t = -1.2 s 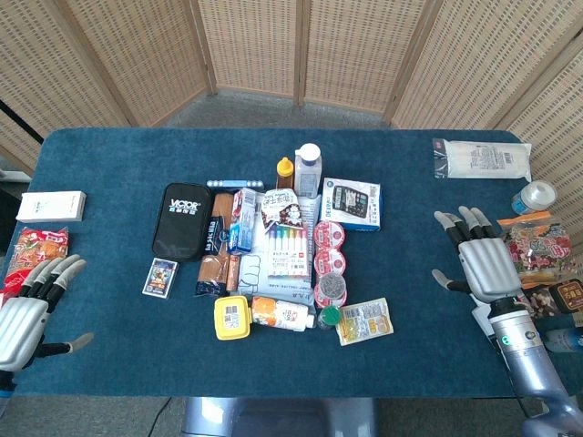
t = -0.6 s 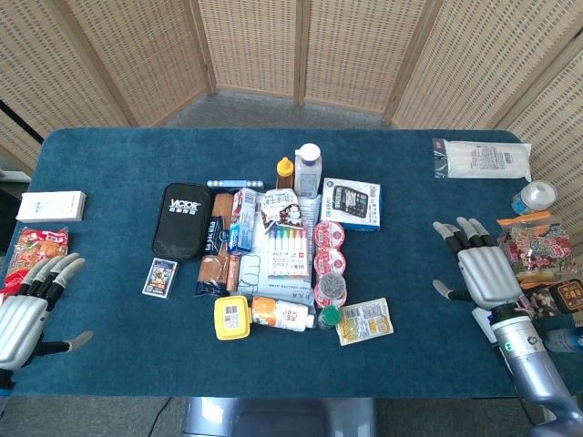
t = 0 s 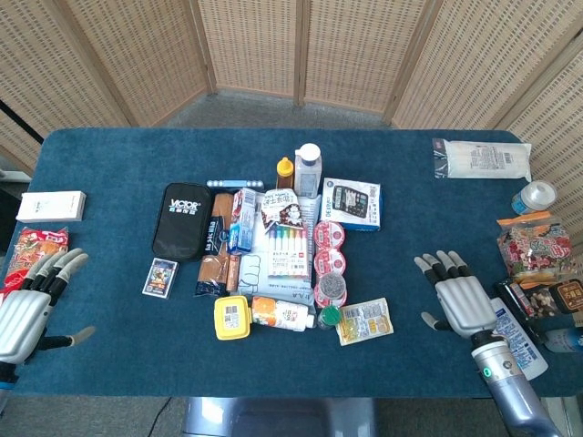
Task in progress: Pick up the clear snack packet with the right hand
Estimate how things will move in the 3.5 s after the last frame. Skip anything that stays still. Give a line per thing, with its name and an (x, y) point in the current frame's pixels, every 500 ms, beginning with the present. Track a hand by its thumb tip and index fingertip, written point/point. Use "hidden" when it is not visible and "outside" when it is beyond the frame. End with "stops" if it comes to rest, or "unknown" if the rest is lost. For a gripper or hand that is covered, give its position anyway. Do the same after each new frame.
clear yellow snack packet: (364, 321) (364, 321) (364, 321) (363, 321) (362, 321) (365, 305) (385, 261) (396, 213)
left robot hand: (94, 330)/(87, 257) (93, 328)/(86, 255) (91, 326)/(83, 253) (87, 326)/(77, 254) stops
right robot hand: (423, 314)/(415, 259) (407, 333)/(396, 280) (392, 344)/(377, 294) (382, 343)/(368, 300) (373, 339)/(361, 303) (379, 321)/(371, 286) (395, 280)/(390, 244) (404, 236)/(404, 194)

